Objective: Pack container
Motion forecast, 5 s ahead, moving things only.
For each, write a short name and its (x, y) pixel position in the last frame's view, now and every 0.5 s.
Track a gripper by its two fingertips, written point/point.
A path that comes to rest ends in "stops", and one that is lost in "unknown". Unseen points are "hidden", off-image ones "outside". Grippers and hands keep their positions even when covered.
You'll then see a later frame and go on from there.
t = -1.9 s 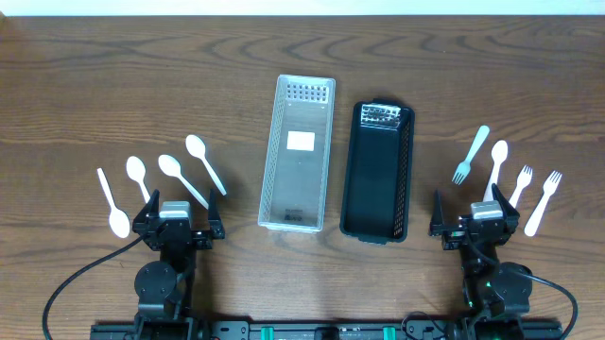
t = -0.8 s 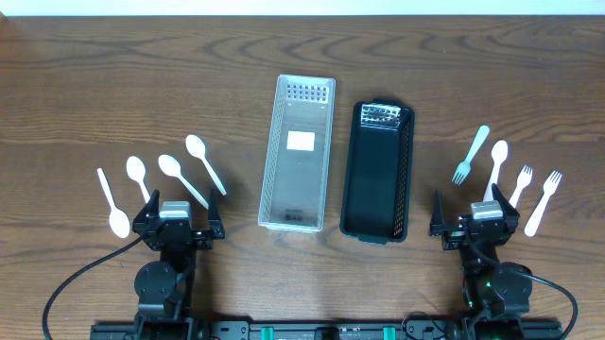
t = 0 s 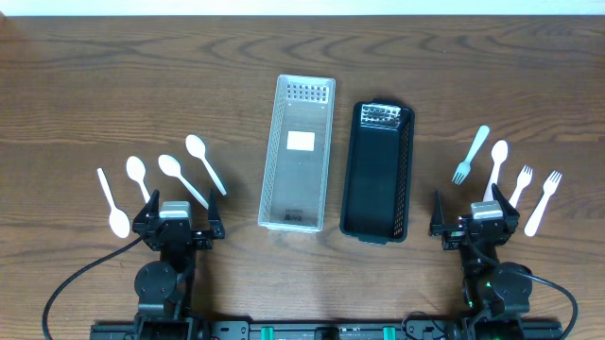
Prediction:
black plastic basket: (377, 171) (377, 171) (377, 171) (376, 171) (368, 169) (361, 168) (356, 169) (352, 170) stops
robot's left gripper: (159, 192)/(210, 191) (158, 199)/(209, 195) (157, 172)/(209, 165) (179, 175)/(204, 172) (182, 173)/(202, 170) (181, 173)/(202, 170) (181, 173)/(202, 170) (181, 172)/(202, 169) (180, 172)/(204, 169) (171, 173)/(212, 168) (170, 173)/(213, 167)
robot's right gripper: (436, 191)/(490, 186) (426, 190)/(476, 184) (435, 129)/(482, 132) (435, 147)/(435, 147) (396, 145)/(398, 145) (384, 142)/(386, 142) (412, 178)/(412, 178) (386, 184)/(386, 184) (380, 179)/(381, 179) (431, 141)/(465, 153) (459, 137)/(499, 156)

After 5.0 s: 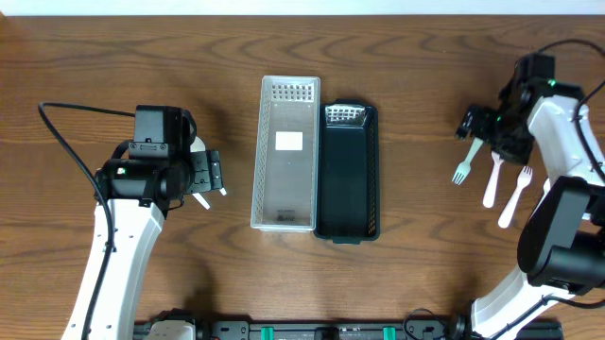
light teal plastic fork: (471, 155) (471, 155) (471, 155) (470, 155) (469, 154) (468, 154) (466, 153) (457, 147) hidden hidden (337, 163)
robot's right gripper: (459, 137)/(499, 156) (447, 160)/(484, 175) (445, 157)/(483, 172) (440, 161)/(475, 176) (448, 166)/(467, 174) (452, 168)/(463, 173) (454, 168)/(462, 172) (426, 139)/(436, 141) (343, 158)/(352, 157) (332, 173)/(360, 169) (471, 92)/(514, 108)

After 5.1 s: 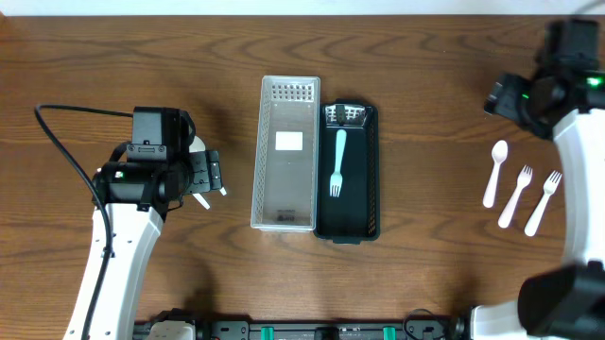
white spoon with thick handle: (495, 173) (495, 173) (495, 173) (495, 173) (477, 165) (431, 146) (385, 127) (349, 162) (351, 174) stops
robot's right gripper: (496, 104)/(538, 124) (486, 158)/(520, 175) (477, 166)/(510, 182) (487, 171)/(501, 177) (491, 173)/(496, 175) (483, 173)/(487, 175) (386, 119)/(390, 119) (337, 156)/(351, 155) (413, 100)/(445, 106) (528, 132)/(568, 156) (517, 157)/(553, 180)

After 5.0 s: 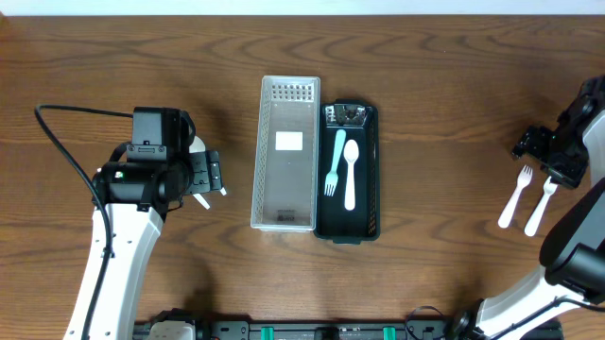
white plastic fork: (516, 196) (516, 196) (516, 196) (516, 196) (516, 196) (516, 196) (511, 194) (481, 166) (388, 167) (353, 172) (357, 179)
robot's right gripper: (517, 157)/(553, 180) (508, 164)/(543, 185) (505, 165)/(540, 187) (504, 165)/(539, 187) (506, 169)/(536, 187) (512, 174)/(529, 184) (515, 176)/(523, 181) (476, 132)/(485, 135) (358, 121)/(368, 121) (340, 154)/(354, 154) (429, 77)/(475, 88)

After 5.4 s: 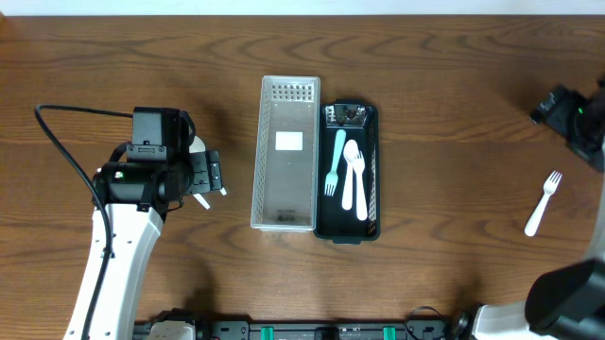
white plastic fork: (544, 203) (544, 203) (544, 203) (542, 203) (539, 201) (536, 198) (483, 151) (406, 164) (345, 174) stops
robot's left gripper: (169, 173)/(213, 167) (169, 174)/(213, 168) (169, 173)/(213, 168) (169, 173)/(213, 168) (169, 173)/(213, 168) (169, 173)/(213, 168) (169, 174)/(213, 168) (169, 174)/(213, 168) (166, 174)/(216, 168) (158, 160)/(209, 146) (174, 145)/(214, 123)
robot's right gripper: (542, 118)/(586, 152) (529, 170)/(566, 202) (524, 176)/(560, 206) (525, 182)/(556, 208) (536, 191)/(545, 198) (538, 192)/(540, 194) (479, 128)/(482, 129) (355, 123)/(357, 123) (331, 155)/(352, 153) (405, 90)/(440, 94) (474, 117)/(516, 131)

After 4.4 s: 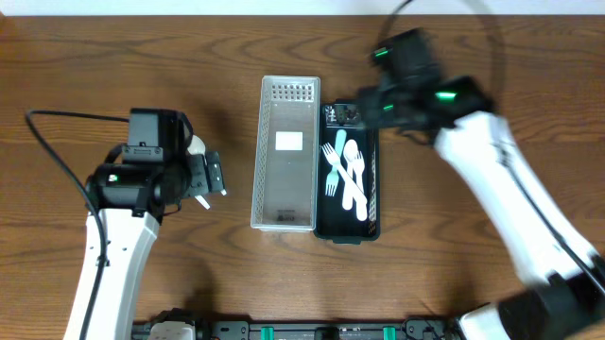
white spoon with thin handle: (205, 162) (205, 162) (205, 162) (205, 162) (205, 162) (205, 163) (207, 163) (226, 157) (276, 152) (285, 168) (284, 171)
robot's left gripper: (163, 175)/(213, 165) (169, 137)/(212, 115) (180, 161)/(215, 138) (186, 172)/(221, 151) (191, 172)/(217, 157) (201, 168)/(210, 163) (205, 166)/(206, 166) (222, 139)/(223, 139) (285, 141)/(287, 141) (273, 160)/(293, 163) (176, 135)/(227, 127)
robot's right gripper: (369, 100)/(400, 100) (475, 113)/(517, 128) (472, 122)/(513, 134) (472, 125)/(513, 137) stops

